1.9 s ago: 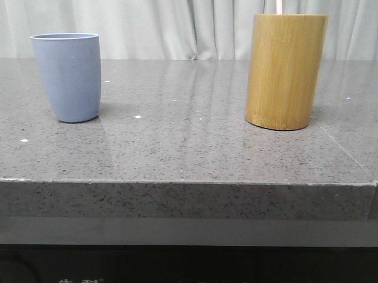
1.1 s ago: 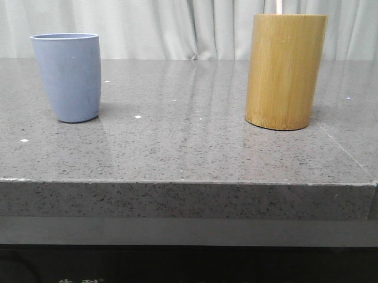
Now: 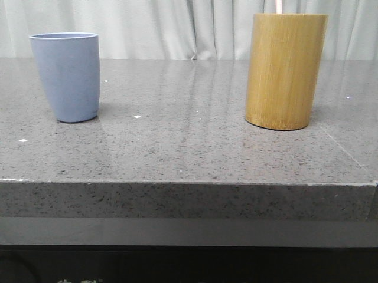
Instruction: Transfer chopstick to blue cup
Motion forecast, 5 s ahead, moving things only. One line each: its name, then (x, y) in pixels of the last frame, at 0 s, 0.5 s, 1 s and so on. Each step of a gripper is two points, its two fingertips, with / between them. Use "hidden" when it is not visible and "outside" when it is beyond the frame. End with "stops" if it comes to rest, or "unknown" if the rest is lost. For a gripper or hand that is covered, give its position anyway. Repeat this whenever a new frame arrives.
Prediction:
blue plastic cup: (68, 77) (68, 77) (68, 77) (68, 77) (69, 77) (72, 76) (85, 63) (147, 73) (185, 81) stops
black gripper: outside outside outside outside (68, 16)/(129, 19) (94, 59)/(122, 65) (107, 45)/(117, 47) (169, 54)/(179, 56) (207, 61)/(217, 63) (198, 50)/(233, 50) outside

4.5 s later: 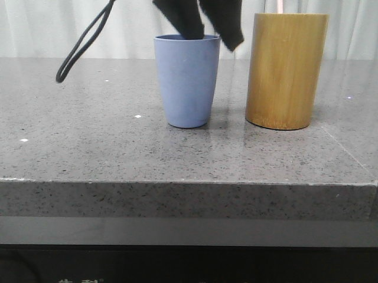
pink chopstick: (279, 8) (279, 8) (279, 8) (279, 8) (279, 8) (279, 8) (280, 8) (282, 8) (284, 7) (223, 15) (181, 20)

